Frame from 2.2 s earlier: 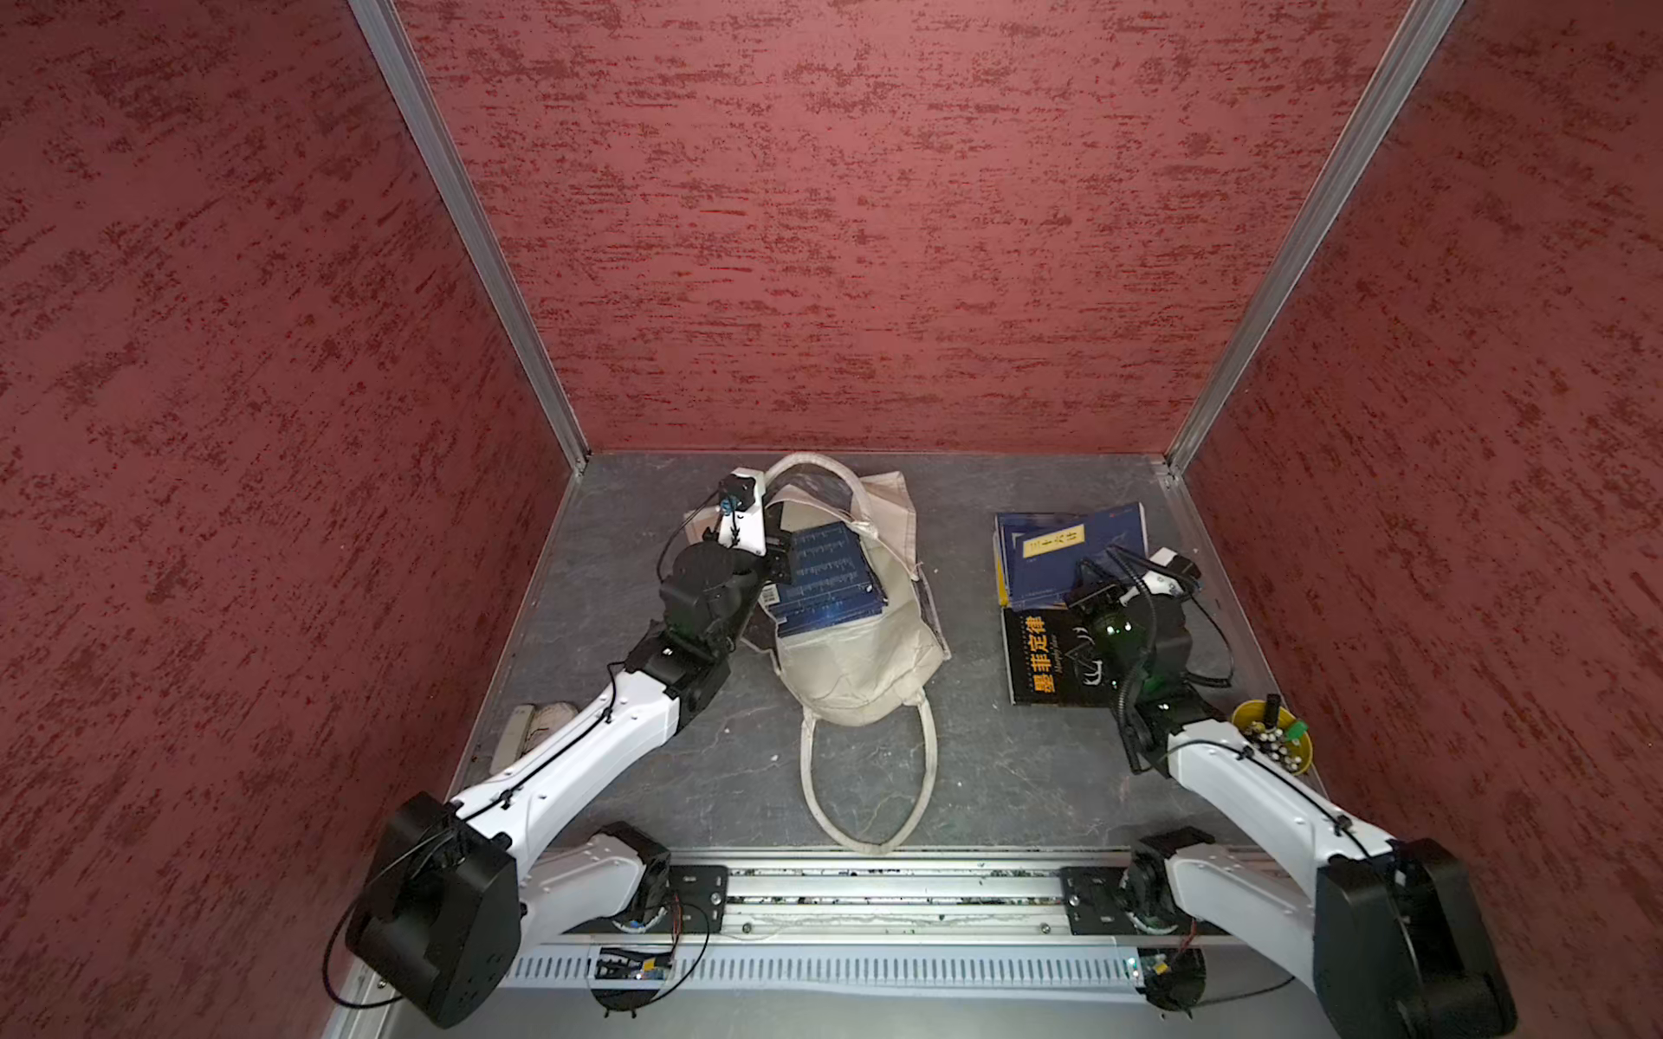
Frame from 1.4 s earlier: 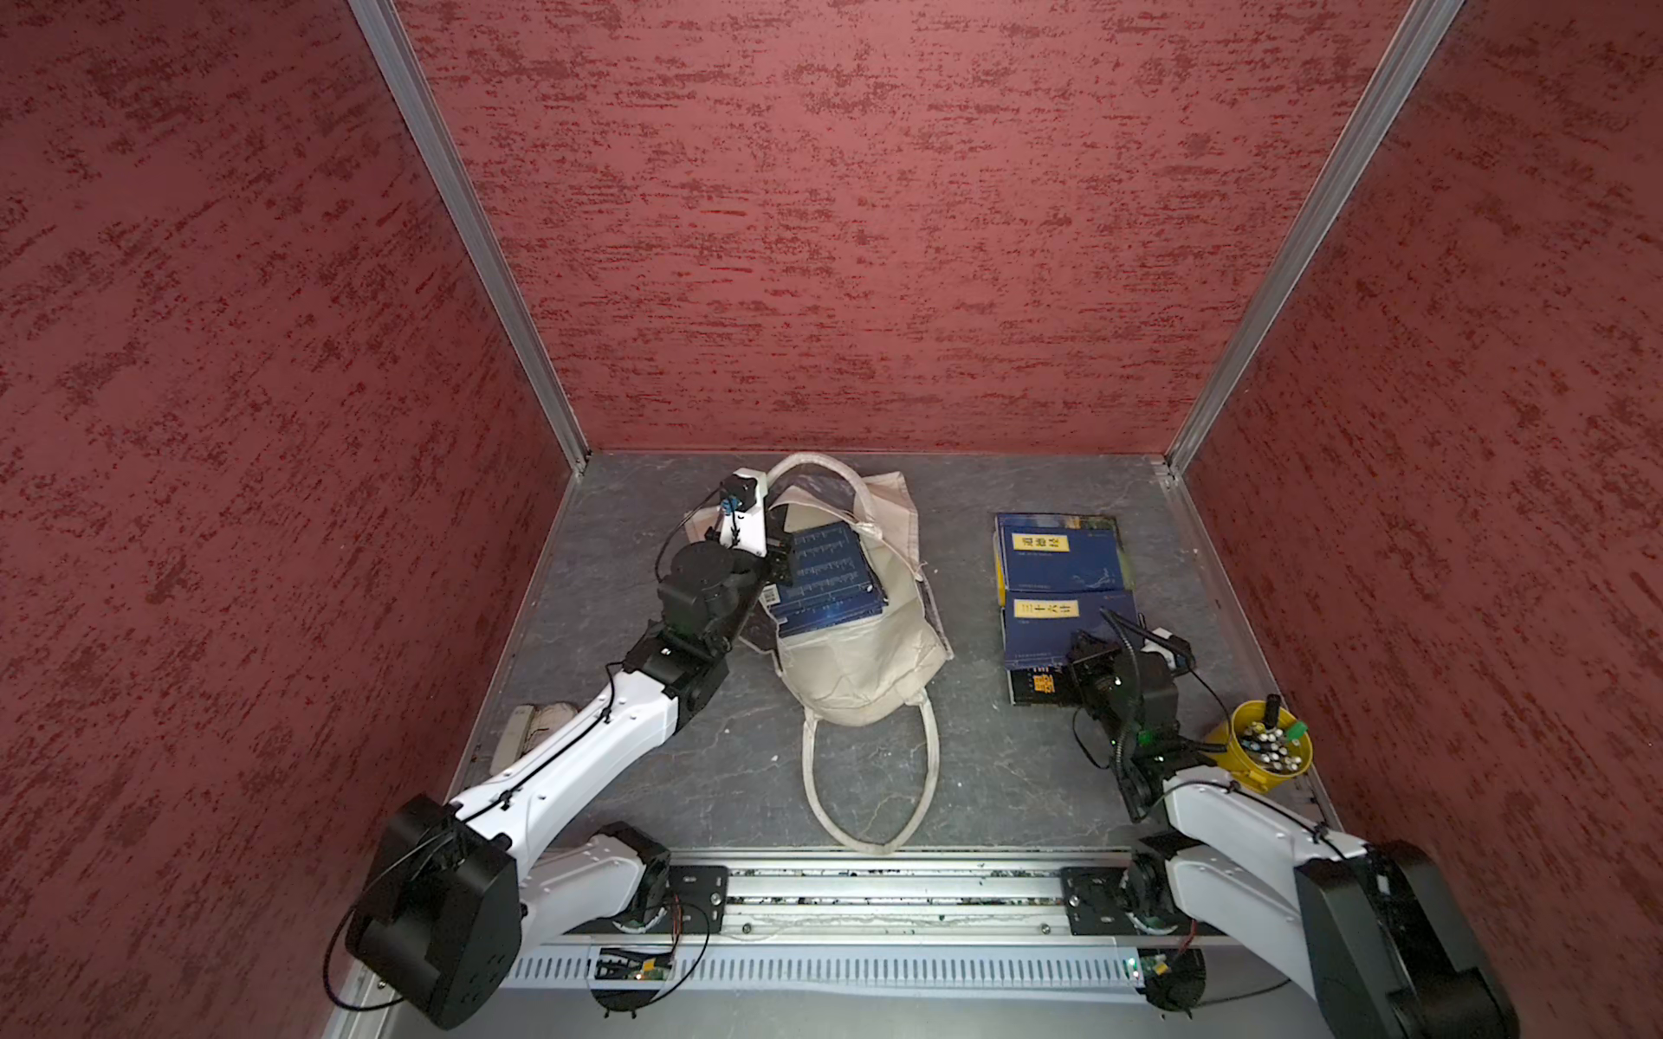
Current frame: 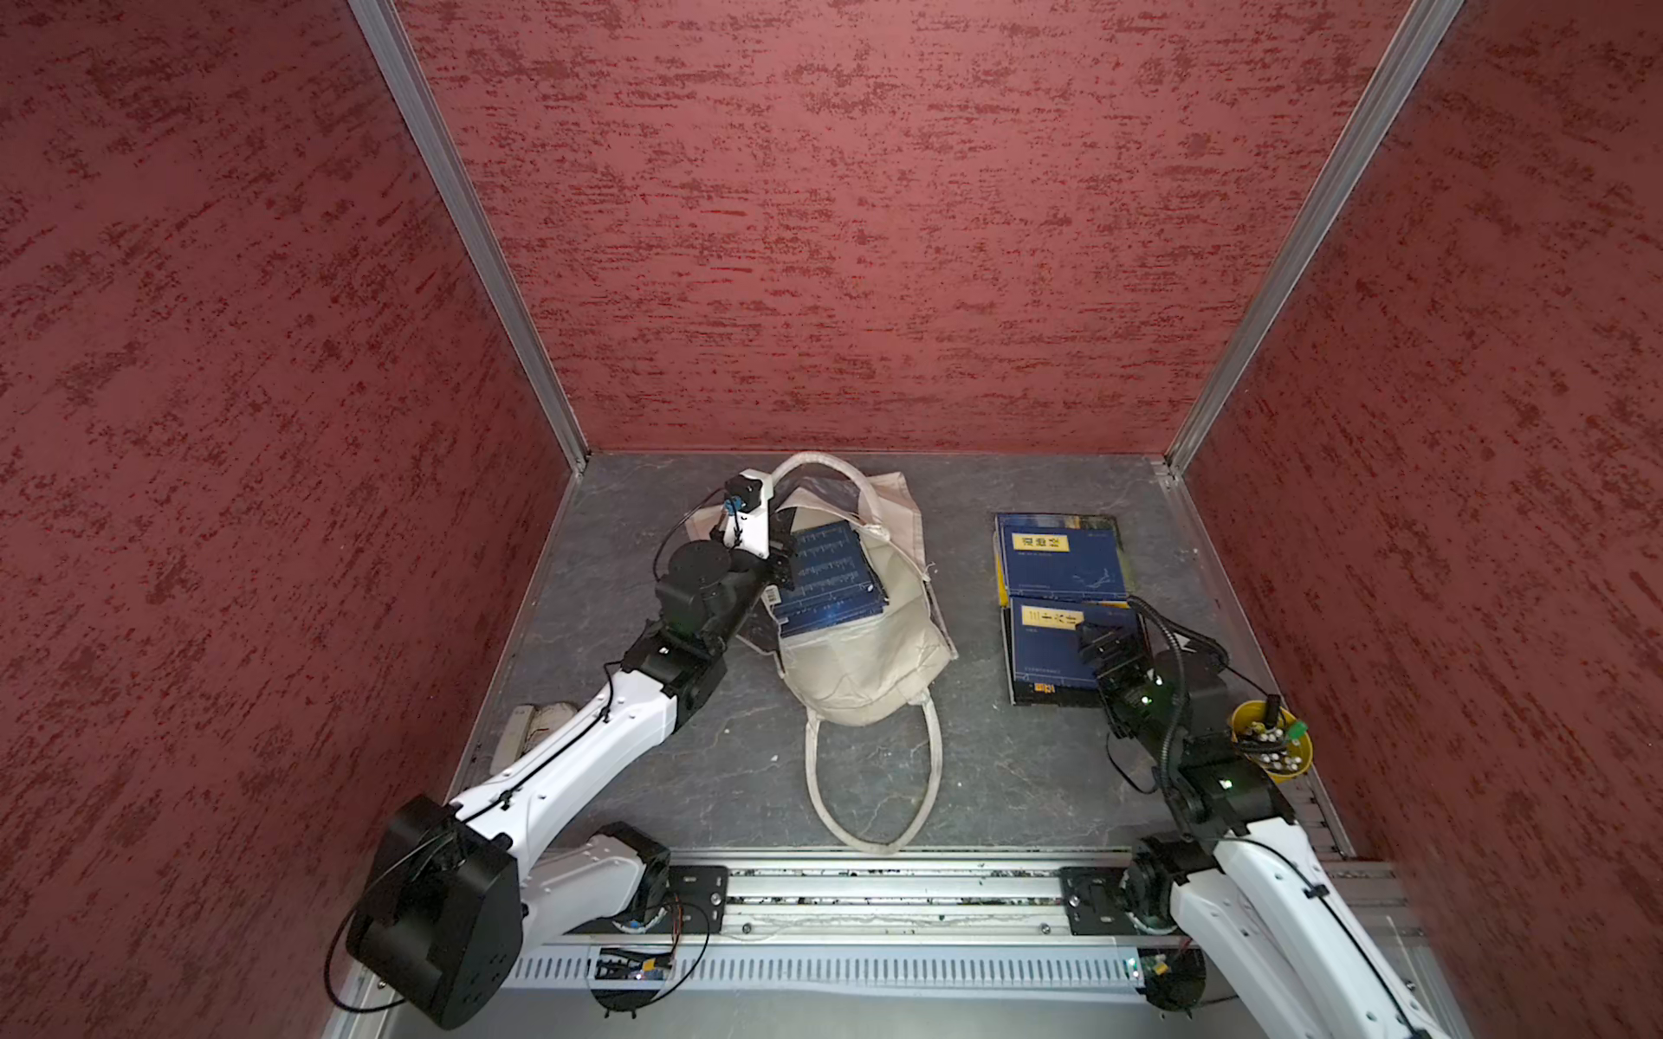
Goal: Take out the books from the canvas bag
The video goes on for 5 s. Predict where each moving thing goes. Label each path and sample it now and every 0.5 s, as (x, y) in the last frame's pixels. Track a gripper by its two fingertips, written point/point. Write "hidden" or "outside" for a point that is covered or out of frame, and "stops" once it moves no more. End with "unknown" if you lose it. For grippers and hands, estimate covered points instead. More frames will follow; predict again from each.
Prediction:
robot's left gripper: (792, 502)/(795, 502) (798, 504)/(800, 504) (804, 507)/(807, 508) (808, 509)/(811, 510) (824, 519)/(826, 520) (828, 522)/(830, 524) stops
robot's right gripper: (1079, 626)/(1101, 676) (988, 635)/(1012, 666) (840, 673)/(870, 686) (818, 627)/(846, 646) (814, 591)/(838, 615) (821, 583)/(837, 606) (824, 557)/(840, 580) (830, 589)/(847, 617) (828, 580)/(843, 605) (827, 566)/(838, 581) (829, 533)/(840, 548)

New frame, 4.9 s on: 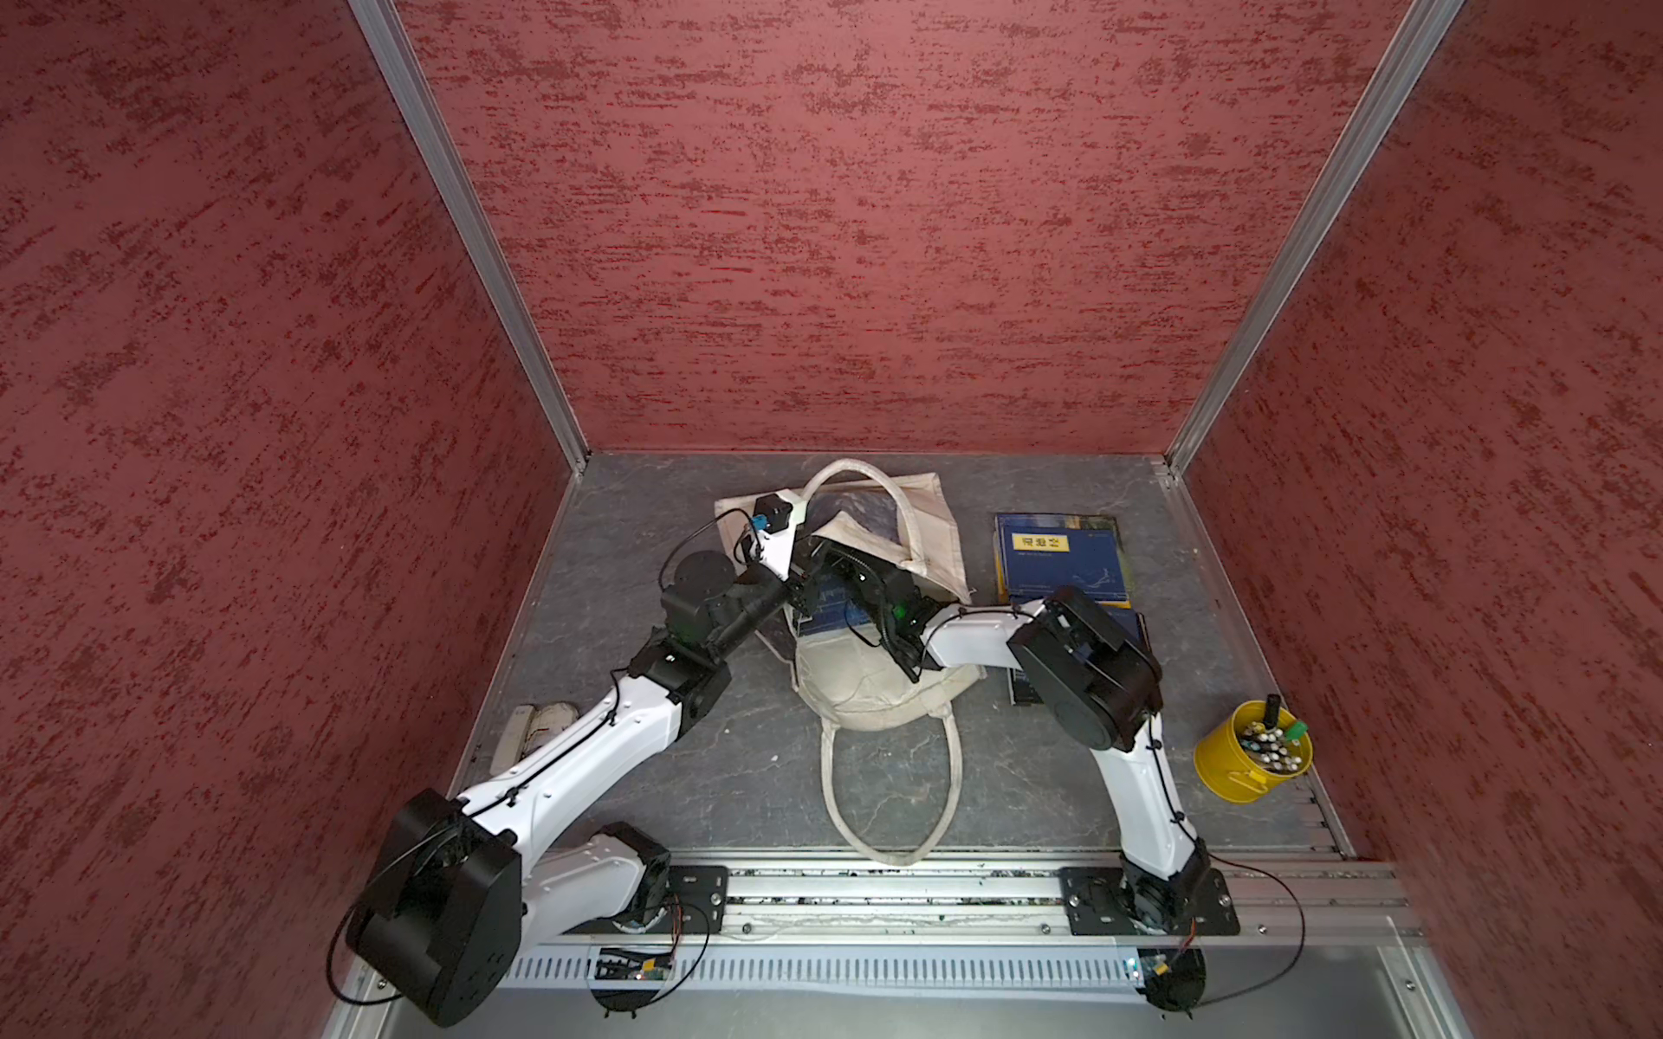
blue book with rows of white text: (850, 579) (850, 581) (850, 582) (850, 582) (850, 579) (850, 579) (844, 590) (876, 596) (953, 589) (1089, 548) (1068, 571)
robot's left gripper: (834, 527)/(836, 528) (836, 528)/(838, 529) (837, 528)/(839, 530) (837, 528)/(839, 530) (837, 529)/(839, 530) (830, 524)/(832, 525) (814, 508)/(816, 509) (800, 501)/(802, 501) (790, 497)/(792, 497) stops
robot's right gripper: (831, 531)/(841, 545) (834, 583)/(850, 607) (832, 599)/(846, 621) (833, 587)/(841, 603) (832, 557)/(841, 573) (842, 563)/(844, 566) (848, 587)/(852, 587) (881, 605)/(885, 603) (963, 580)/(966, 578) (1078, 559)/(1082, 562) (1059, 569)/(1060, 573)

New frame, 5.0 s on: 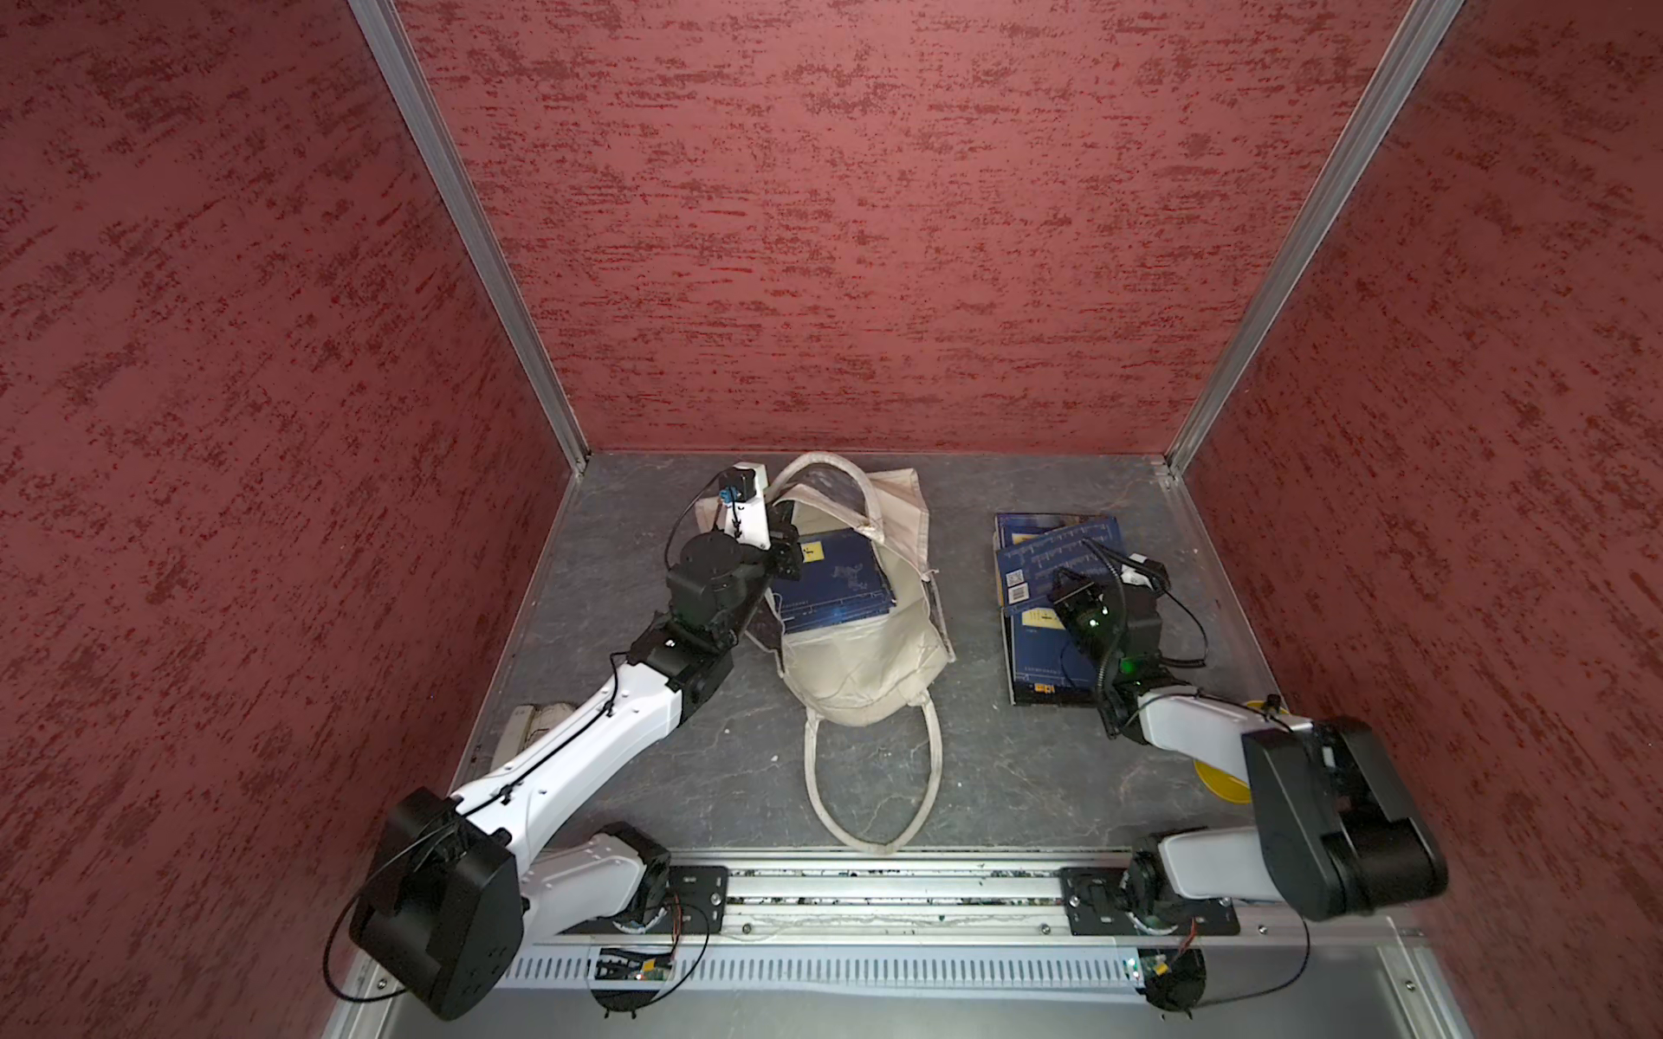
robot's right gripper: (1059, 569)/(1060, 573) (1064, 543)/(1065, 546) (1067, 529)/(1079, 569) (1060, 553)/(1075, 602) (1029, 559)/(1050, 597) (858, 674)/(891, 688) (805, 630)/(838, 651) (810, 601)/(835, 631) (814, 581)/(833, 611) stops

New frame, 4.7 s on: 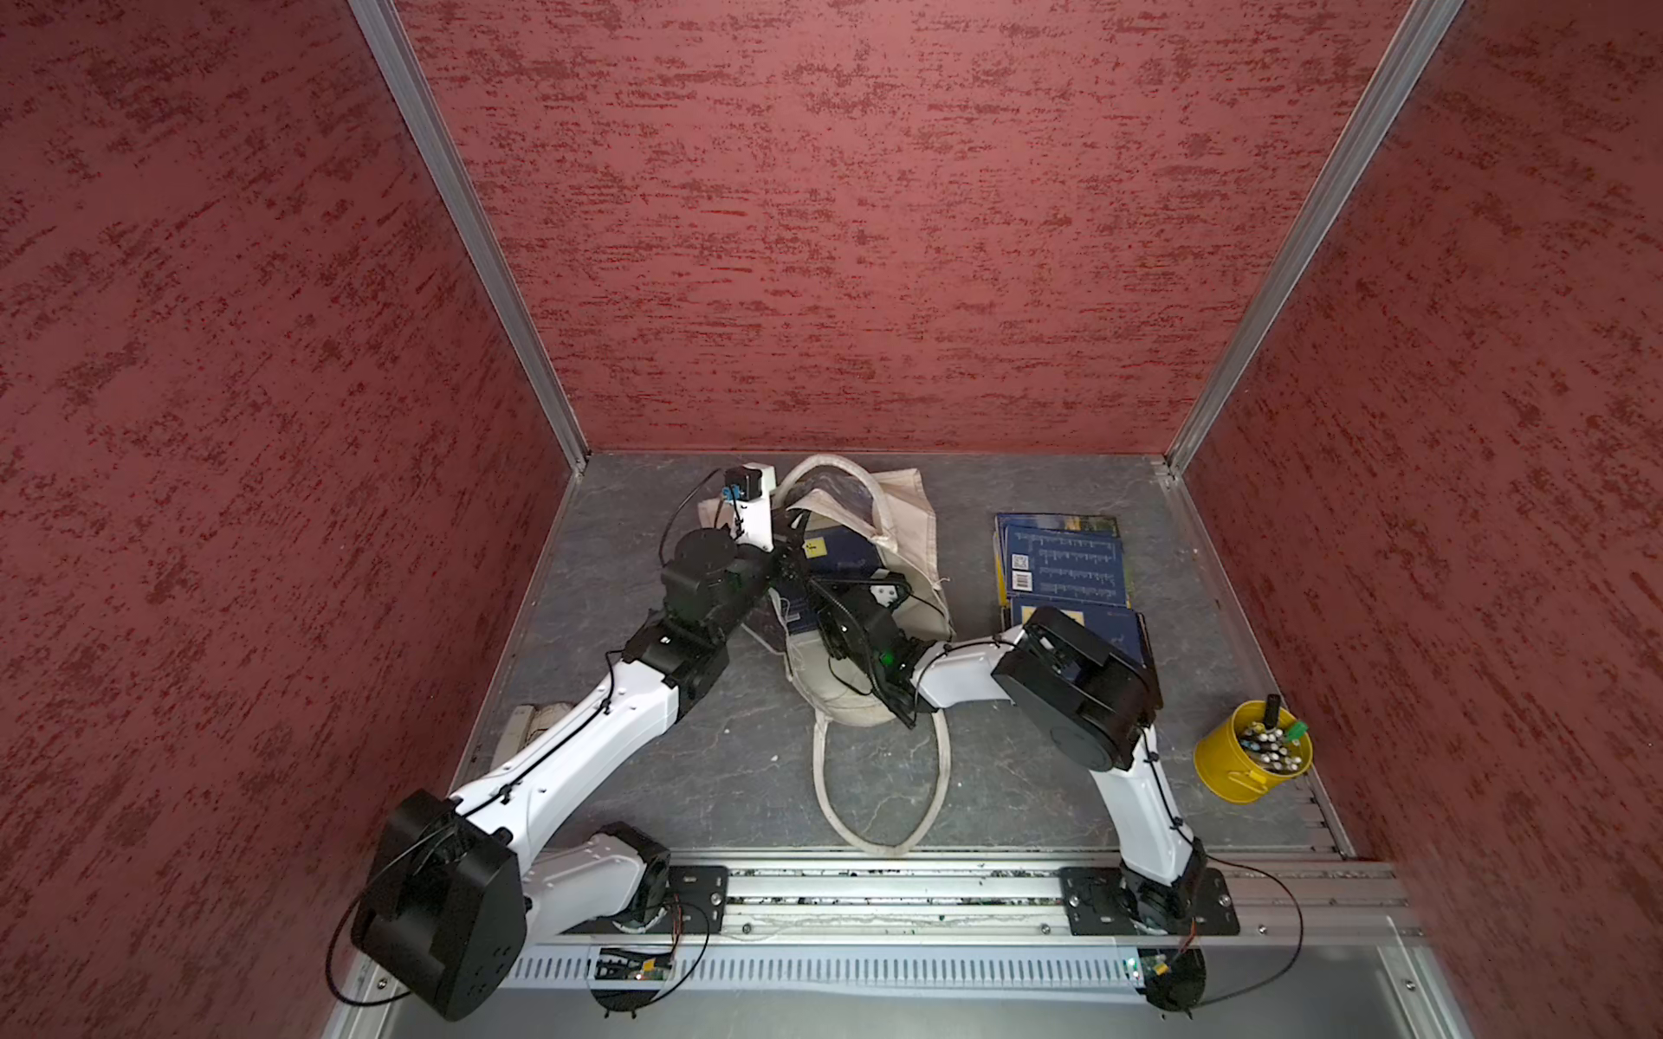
robot's right gripper: (808, 578)/(821, 610) (811, 557)/(827, 586) (814, 531)/(831, 553) (823, 545)/(842, 569) (829, 583)/(846, 613) (826, 592)/(841, 617) (827, 578)/(838, 592) (833, 567)/(836, 572) (830, 574)/(835, 582) (843, 589)/(845, 592) (857, 595)/(859, 597)

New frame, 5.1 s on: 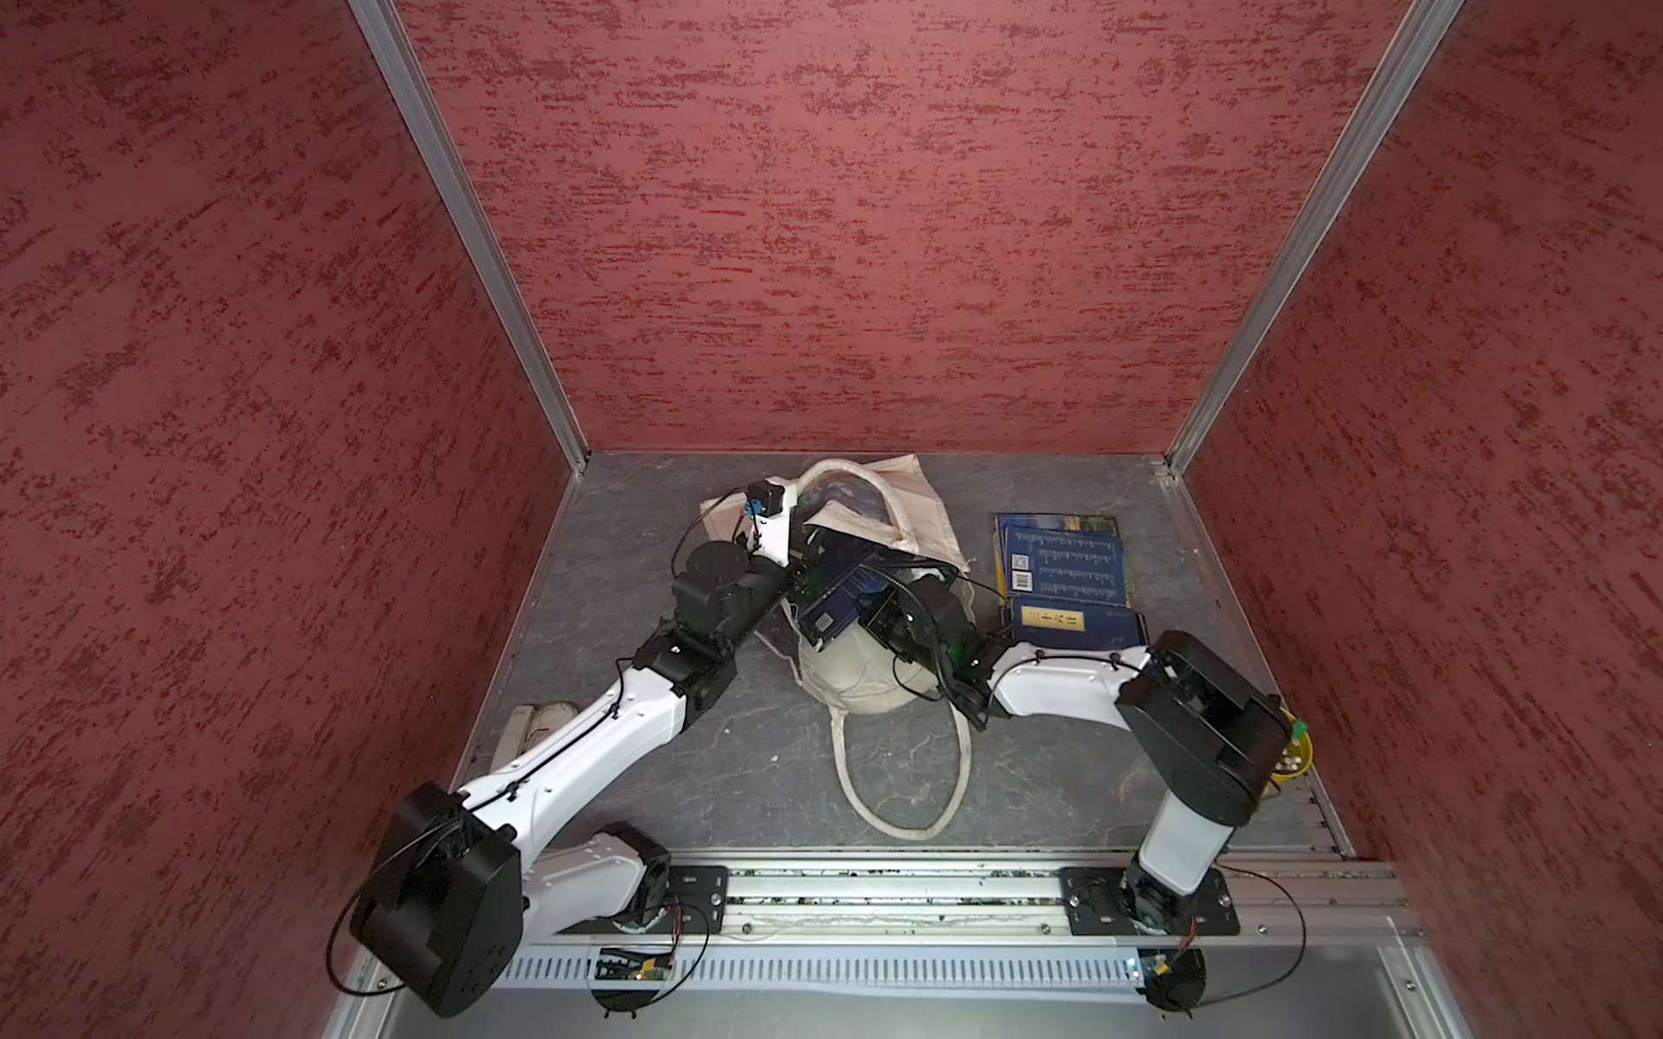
indigo Little Prince book: (852, 584) (862, 594) (879, 593) (967, 540) (1067, 533) (1085, 594) (1077, 633) stops
robot's right gripper: (859, 596)/(861, 598) (870, 613)/(873, 614) (886, 623)/(889, 622) (967, 598)/(968, 597) (1068, 569)/(1070, 571) (1060, 632)/(1062, 634) (1066, 654)/(1067, 657) (1073, 642)/(1077, 691) (1042, 619)/(1055, 664) (867, 657)/(896, 676) (815, 645)/(843, 664)

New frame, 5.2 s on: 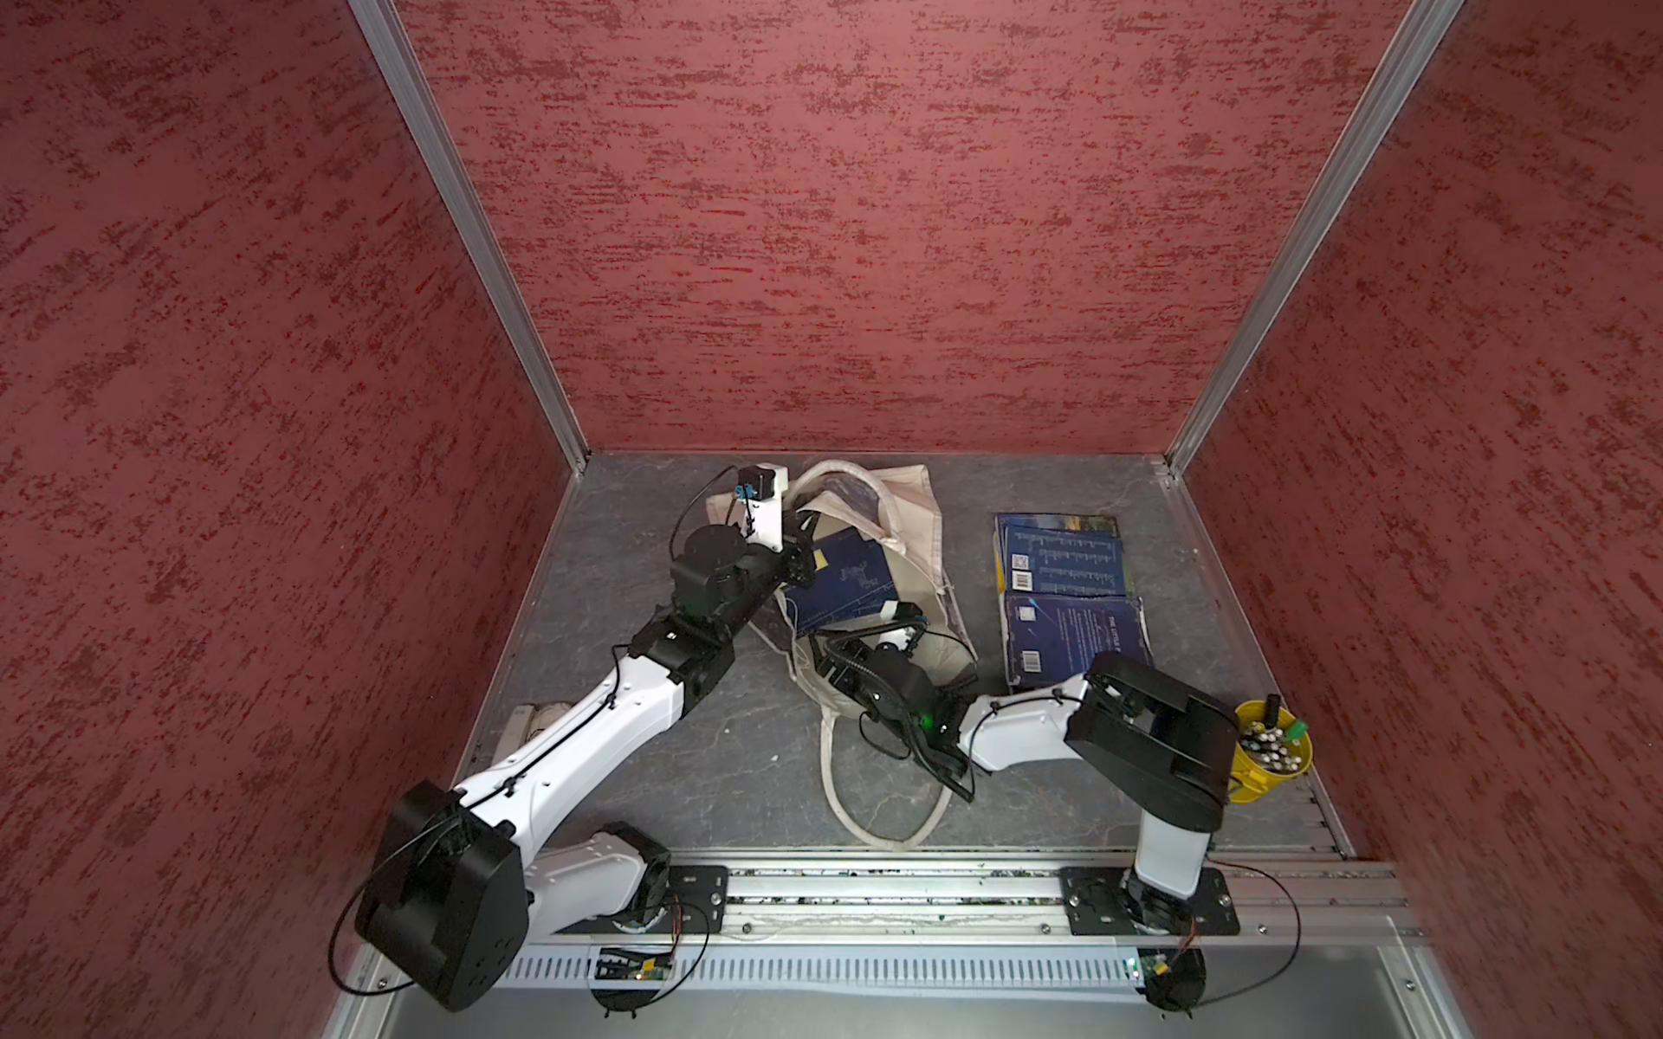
navy book with yellow label: (842, 579) (844, 574) (845, 572) (846, 570) (852, 571) (878, 581) (925, 581) (1025, 562) (1069, 589) (1078, 634) (1078, 642)
robot's right gripper: (813, 633)/(841, 654) (811, 614)/(831, 638) (816, 592)/(828, 609) (822, 561)/(830, 574) (831, 561)/(833, 564) (852, 575)/(856, 577) (915, 587)/(918, 587) (1020, 563)/(1022, 564) (1054, 606)/(1057, 609) (1070, 643)/(1072, 647) (1068, 641)/(1072, 657)

